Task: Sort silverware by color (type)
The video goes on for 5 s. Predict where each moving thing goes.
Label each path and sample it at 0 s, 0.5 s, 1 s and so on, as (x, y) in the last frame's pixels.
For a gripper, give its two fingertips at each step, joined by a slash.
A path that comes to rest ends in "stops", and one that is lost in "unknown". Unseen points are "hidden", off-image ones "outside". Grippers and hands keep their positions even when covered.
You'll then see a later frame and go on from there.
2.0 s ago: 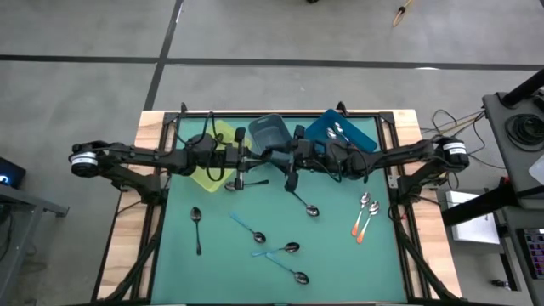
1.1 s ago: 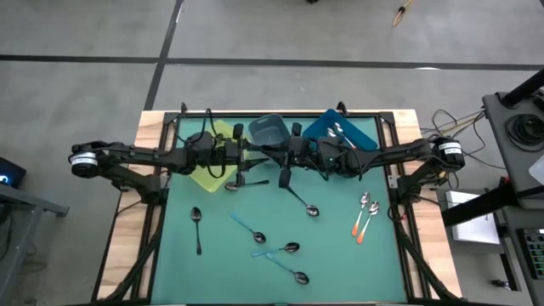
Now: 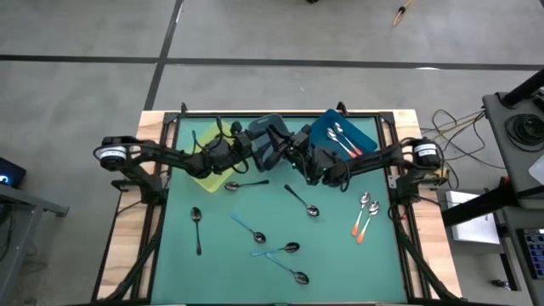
blue-handled spoon: (269, 141) (269, 141) (265, 141) (261, 143) (247, 152) (251, 148) (255, 145) (261, 137) (267, 129) (274, 116) (269, 120)
robot's left gripper: (268, 131)/(274, 138) (270, 134)/(271, 135) (274, 139)/(274, 139) (272, 150)/(272, 150) (256, 180)/(256, 180) (269, 161)/(269, 161) (270, 159)/(270, 159) (270, 159)/(270, 159) (270, 150)/(269, 153) (248, 115)/(249, 124) (236, 105)/(238, 113)
robot's right gripper: (268, 126)/(269, 126) (268, 126)/(268, 126) (265, 130)/(269, 127) (269, 138)/(276, 131) (265, 175)/(266, 164) (261, 161)/(264, 150) (255, 157)/(257, 150) (256, 151)/(256, 151) (259, 139)/(259, 139) (272, 116)/(272, 116) (270, 118)/(270, 118)

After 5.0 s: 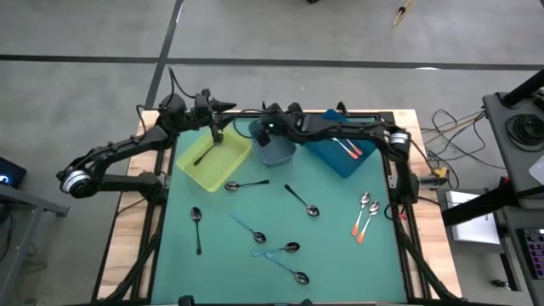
blue-handled spoon: (269, 120) hidden hidden (272, 147) stops
robot's left gripper: (236, 105)/(238, 113) (233, 105)/(236, 112) (233, 105)/(235, 112) (234, 109)/(236, 116) (243, 138)/(243, 144) (249, 163)/(248, 169) (253, 174)/(254, 180) (256, 181)/(257, 186) (253, 177)/(254, 179) (261, 177)/(262, 179) (258, 176)/(259, 178)
robot's right gripper: (270, 118)/(270, 118) (272, 127)/(272, 127) (270, 129)/(272, 127) (274, 133)/(277, 130) (297, 148)/(299, 145) (305, 152)/(307, 150) (307, 157)/(309, 154) stops

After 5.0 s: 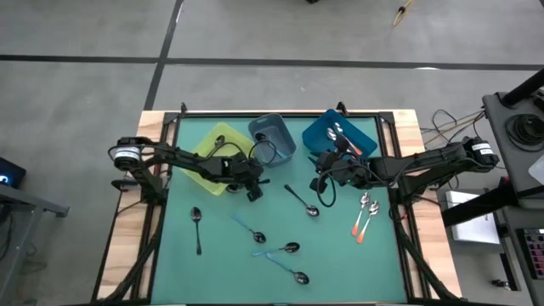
black spoon: (246, 184) (246, 184) (245, 199) (246, 205) (246, 205) (246, 205) (246, 203) (249, 200) (254, 196) (257, 192) (257, 190)
robot's left gripper: (258, 176)/(259, 178) (259, 179)/(260, 181) (258, 198)/(259, 200) (252, 204)/(252, 206) (253, 197)/(252, 205) (250, 199)/(249, 207) (249, 201)/(248, 204) (252, 200)/(252, 200) (256, 193)/(256, 193) (257, 187)/(257, 187) (255, 183)/(255, 183)
robot's right gripper: (308, 157)/(310, 155) (308, 157)/(310, 154) (308, 157)/(310, 154) (308, 157)/(310, 154) (308, 157)/(310, 155) (308, 157)/(310, 155) (308, 157)/(310, 154) (308, 157)/(310, 155) (297, 178)/(297, 175) (280, 192)/(280, 188) (266, 197)/(267, 187)

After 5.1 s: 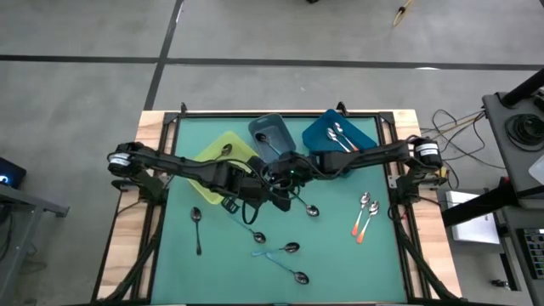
black spoon: (258, 190) (258, 188) (258, 185) (247, 173) (260, 178) (265, 184) (270, 189) (277, 191) (284, 193) stops
robot's left gripper: (254, 183)/(254, 183) (254, 178)/(254, 178) (253, 173)/(253, 173) (245, 170)/(245, 170) (261, 172)/(261, 172) (262, 171)/(262, 171) (264, 170)/(263, 171) (255, 162)/(254, 167) (246, 167)/(246, 173) (268, 186)/(268, 191) (284, 190)/(283, 195)
robot's right gripper: (264, 197)/(266, 187) (264, 187)/(265, 177) (268, 186)/(269, 175) (284, 182)/(285, 172) (271, 186)/(272, 177) (266, 185)/(267, 179) (267, 179)/(267, 179) (269, 177)/(269, 177) (270, 178)/(270, 178) (283, 173)/(283, 173) (300, 171)/(300, 171)

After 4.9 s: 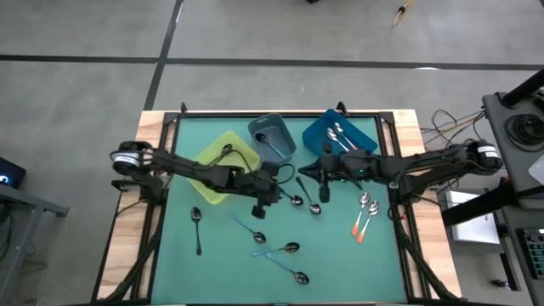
black spoon: (286, 193) (285, 193) (285, 193) (285, 193) (284, 193) (283, 191) (263, 180) (239, 167) (220, 157) (221, 164) (222, 166)
robot's left gripper: (284, 191)/(282, 196) (288, 190)/(285, 198) (286, 188)/(284, 196) (284, 192)/(282, 198) (282, 197)/(282, 197) (281, 194)/(281, 194) (259, 181)/(259, 181) (223, 161)/(223, 161) stops
robot's right gripper: (297, 171)/(297, 171) (309, 169)/(309, 169) stops

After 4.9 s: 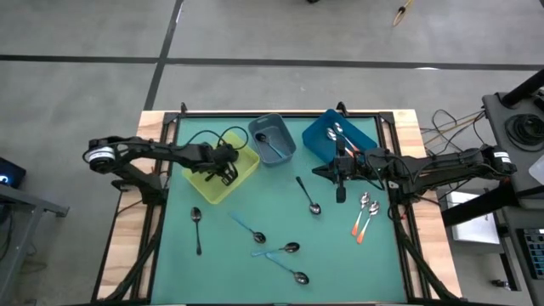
robot's left gripper: (224, 164)/(224, 164) (224, 162)/(225, 162) (231, 155)/(231, 156) (247, 148)/(247, 149) (253, 158)/(253, 159) (250, 157)/(250, 157) (237, 154)/(237, 154) (229, 149)/(229, 149) stops
robot's right gripper: (311, 172)/(311, 172) (311, 172)/(311, 172) (312, 161)/(312, 161) (304, 173)/(304, 173) (328, 198)/(329, 198) (357, 223)/(357, 223) (368, 218)/(368, 218) (364, 214)/(364, 214) (358, 210)/(366, 210) (355, 211)/(362, 211) (354, 210)/(357, 210)

